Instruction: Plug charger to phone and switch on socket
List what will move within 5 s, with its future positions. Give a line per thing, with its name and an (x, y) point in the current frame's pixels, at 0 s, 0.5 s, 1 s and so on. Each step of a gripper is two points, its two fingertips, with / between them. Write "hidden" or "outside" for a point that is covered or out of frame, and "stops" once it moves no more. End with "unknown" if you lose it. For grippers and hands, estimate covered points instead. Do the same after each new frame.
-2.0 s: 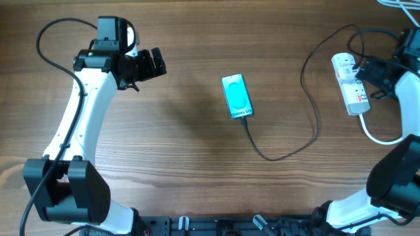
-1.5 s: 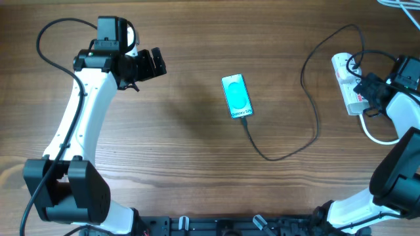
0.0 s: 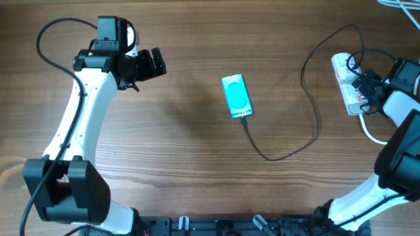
robot's left gripper: (134, 76)/(163, 65) (134, 76)/(163, 65) (134, 76)/(163, 65) (134, 76)/(163, 65) (134, 76)/(163, 65) (134, 76)/(163, 65) (134, 76)/(163, 65) (134, 76)/(163, 65) (134, 76)/(163, 65) (118, 62)/(151, 51) (111, 75)/(146, 64)
robot's right gripper: (361, 80)/(383, 100) (357, 80)/(380, 99) (356, 80)/(380, 98) (349, 83)/(373, 100) (359, 86)/(376, 98) (342, 88)/(365, 101) (349, 76)/(376, 91) stops

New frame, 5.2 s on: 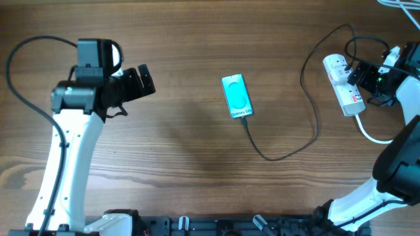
robot's left gripper: (116, 91)/(149, 80) (132, 118)/(160, 110) (137, 136)/(163, 129) (137, 139)/(163, 133) (135, 147)/(163, 142) (129, 139)/(158, 135) (118, 125)/(151, 126) stops
robot's right gripper: (350, 76)/(376, 90) (350, 76)/(376, 90) (350, 76)/(376, 90) (350, 76)/(376, 90) (350, 76)/(376, 90) (350, 76)/(377, 90) (350, 76)/(377, 90) (350, 76)/(377, 90) (364, 61)/(393, 76) (318, 65)/(352, 70) (290, 139)/(319, 141)

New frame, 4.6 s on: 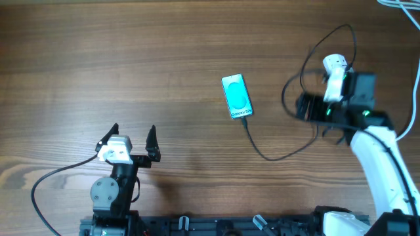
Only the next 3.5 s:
robot's right gripper: (299, 99)/(329, 103) (292, 141)/(321, 142) (294, 130)/(325, 130) (304, 121)/(340, 118) stops

